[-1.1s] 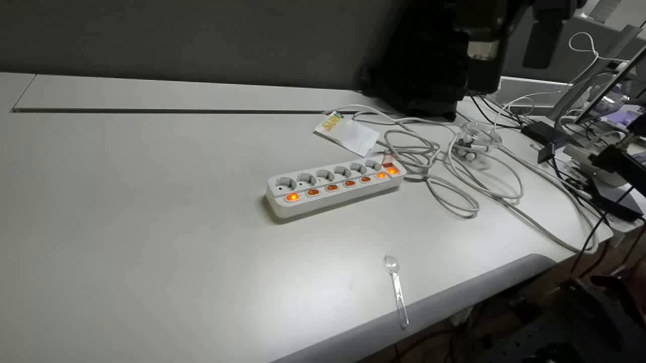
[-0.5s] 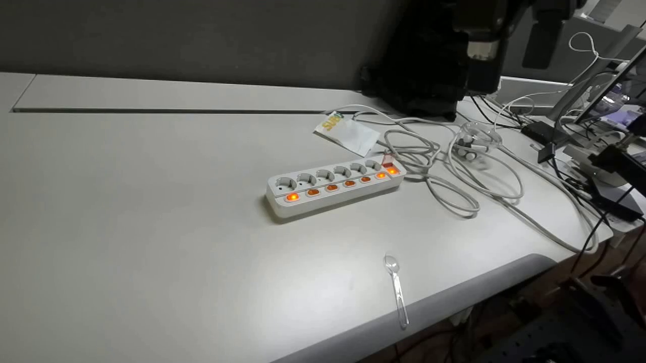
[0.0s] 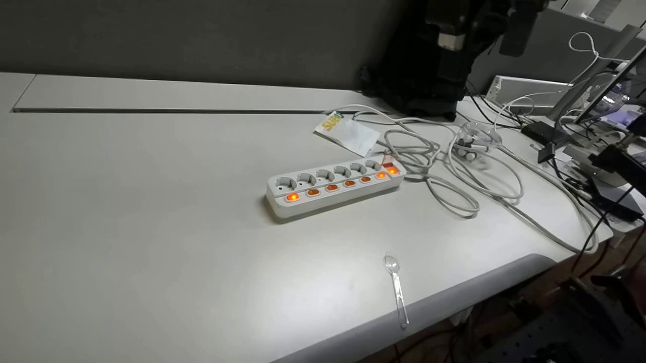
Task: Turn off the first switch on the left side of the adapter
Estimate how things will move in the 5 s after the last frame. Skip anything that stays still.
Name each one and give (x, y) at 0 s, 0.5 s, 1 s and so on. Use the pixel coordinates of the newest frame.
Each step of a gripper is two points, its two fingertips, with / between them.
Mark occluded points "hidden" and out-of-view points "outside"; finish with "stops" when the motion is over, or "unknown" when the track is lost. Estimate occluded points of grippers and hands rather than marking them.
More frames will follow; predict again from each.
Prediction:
black robot gripper: (449, 81)/(511, 53) (392, 88)/(442, 71) (369, 128)/(387, 125) (348, 153)/(352, 151) (338, 162)/(341, 160) (330, 174)/(333, 172) (316, 184)/(319, 182) (301, 194)/(304, 192) (296, 199)/(299, 197) stops

